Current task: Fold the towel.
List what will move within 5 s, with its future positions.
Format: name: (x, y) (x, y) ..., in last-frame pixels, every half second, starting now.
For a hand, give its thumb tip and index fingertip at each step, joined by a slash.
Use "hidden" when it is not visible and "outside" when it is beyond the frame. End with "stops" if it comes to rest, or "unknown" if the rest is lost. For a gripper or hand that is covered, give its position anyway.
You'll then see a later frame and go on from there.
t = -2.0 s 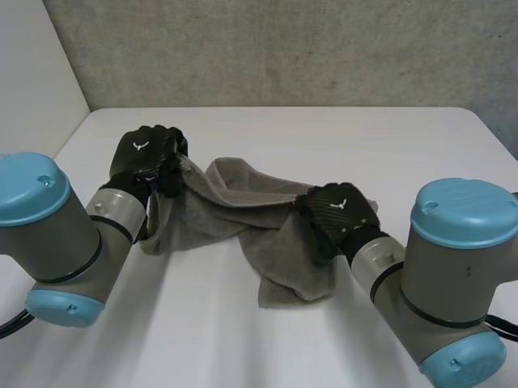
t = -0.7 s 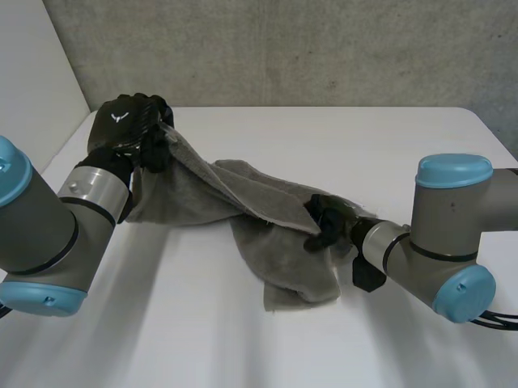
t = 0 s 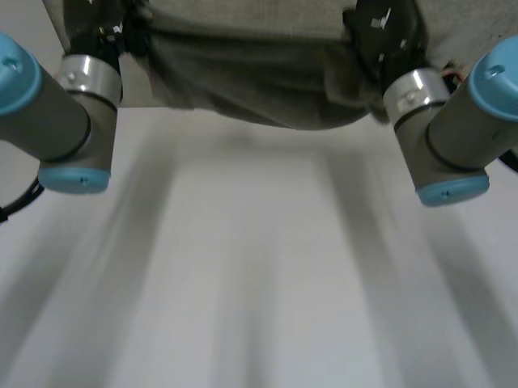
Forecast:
grey towel: (263, 71) (279, 188) (277, 196) (276, 205) (275, 193) (275, 176) (274, 146) (270, 101) (265, 168) (276, 186) (278, 189)
left robot hand: (142, 32)/(145, 18) (173, 179)/(179, 168) (159, 179)/(165, 167) (145, 178)/(151, 167) (130, 151)/(136, 138) (113, 117)/(121, 103) (101, 75)/(109, 60) (110, 46)/(114, 32) (133, 174)/(139, 163) (123, 198)/(129, 185) (122, 207)/(129, 193)
right robot hand: (356, 47)/(348, 24) (348, 202)/(334, 183) (354, 235)/(336, 200) (360, 268)/(338, 218) (383, 230)/(362, 186) (411, 174)/(391, 141) (434, 106)/(416, 84) (422, 45)/(409, 31) (385, 186)/(366, 162) (410, 234)/(388, 203) (400, 255)/(379, 207)

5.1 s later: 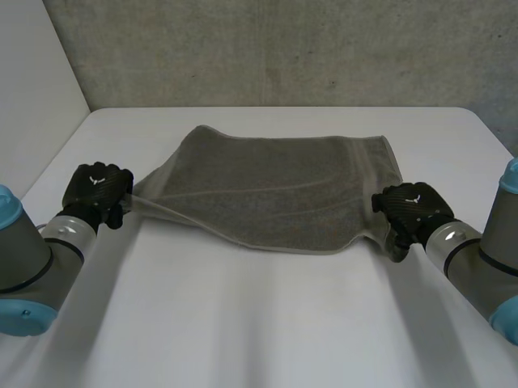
grey towel: (278, 189) (278, 189) (277, 189) (277, 188) (276, 188) (274, 188) (270, 193) (266, 197) stops
left robot hand: (122, 208)/(129, 194) (122, 208)/(129, 194) (122, 208)/(130, 194) (123, 209)/(130, 195) (123, 210)/(130, 196) (123, 215)/(133, 199) (124, 240)/(144, 212) (125, 264)/(155, 225) (123, 250)/(151, 213) (116, 250)/(142, 213) (112, 246)/(140, 208)
right robot hand: (397, 258)/(376, 206) (389, 249)/(371, 209) (382, 241)/(368, 211) (381, 236)/(366, 205) (379, 230)/(363, 199) (377, 227)/(362, 196) (379, 232)/(361, 200) (380, 237)/(360, 204) stops

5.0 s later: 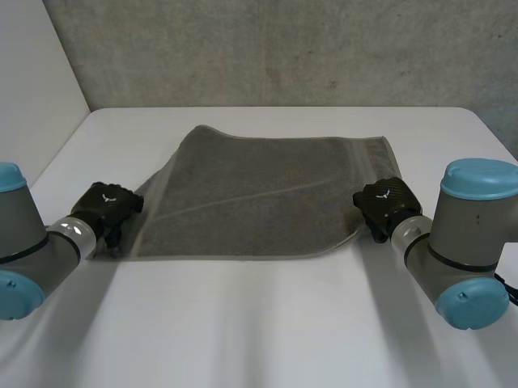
grey towel: (266, 197) (266, 197) (266, 197) (266, 196) (265, 175) (271, 162) (255, 69) (259, 181) (260, 193) (261, 204) (261, 208)
left robot hand: (112, 246)/(140, 208) (116, 261)/(143, 211) (117, 264)/(144, 209) (120, 231)/(136, 208) (114, 205)/(124, 190) (58, 95)/(67, 73) (49, 12)/(55, 0) (106, 196)/(113, 179) (108, 194)/(115, 177) (111, 194)/(117, 173) (127, 215)/(131, 164)
right robot hand: (379, 238)/(358, 205) (378, 240)/(357, 206) (378, 240)/(357, 206) (378, 240)/(357, 206) (405, 203)/(388, 171) (497, 85)/(479, 55) (471, 0)/(461, 0) (409, 183)/(386, 153) (405, 177)/(384, 149) (399, 172)/(381, 146) (390, 187)/(368, 149)

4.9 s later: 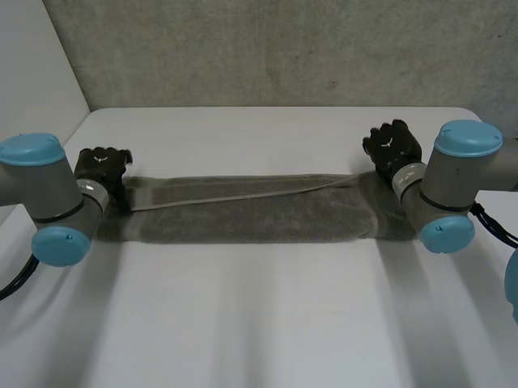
grey towel: (261, 208) (261, 208) (261, 208) (261, 207) (261, 207) (257, 206) (332, 214) (275, 215) stops
left robot hand: (127, 213)/(129, 160) (128, 221)/(138, 178) (129, 230)/(147, 197) (122, 239)/(141, 195) (112, 249)/(132, 188) (117, 228)/(135, 163) (115, 219)/(132, 150) (154, 199)/(167, 124) (196, 220)/(215, 146) (236, 238)/(256, 170) (212, 229)/(215, 160)
right robot hand: (386, 182)/(366, 147) (403, 206)/(377, 157) (421, 230)/(389, 167) (422, 242)/(393, 180) (420, 250)/(396, 194) (415, 229)/(398, 197) (501, 164)/(484, 134) (268, 189)/(244, 150) (338, 213)/(308, 148) (362, 256)/(338, 203) (359, 257)/(339, 214)

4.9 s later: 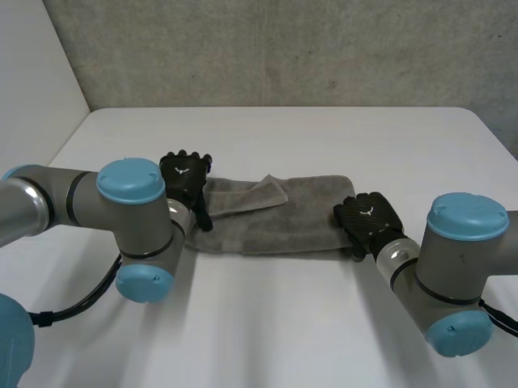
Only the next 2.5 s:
grey towel: (274, 216) (283, 219) (295, 221) (313, 226) (289, 224) (285, 230)
left robot hand: (207, 228)/(209, 159) (233, 231)/(240, 161) (245, 230)/(252, 160) (215, 219)/(221, 150) (198, 201)/(196, 120) (218, 201)/(219, 116)
right robot hand: (358, 257)/(338, 213) (364, 256)/(346, 216) (382, 255)/(363, 218) (388, 243)/(367, 208) (286, 218)/(266, 177) (313, 210)/(288, 132)

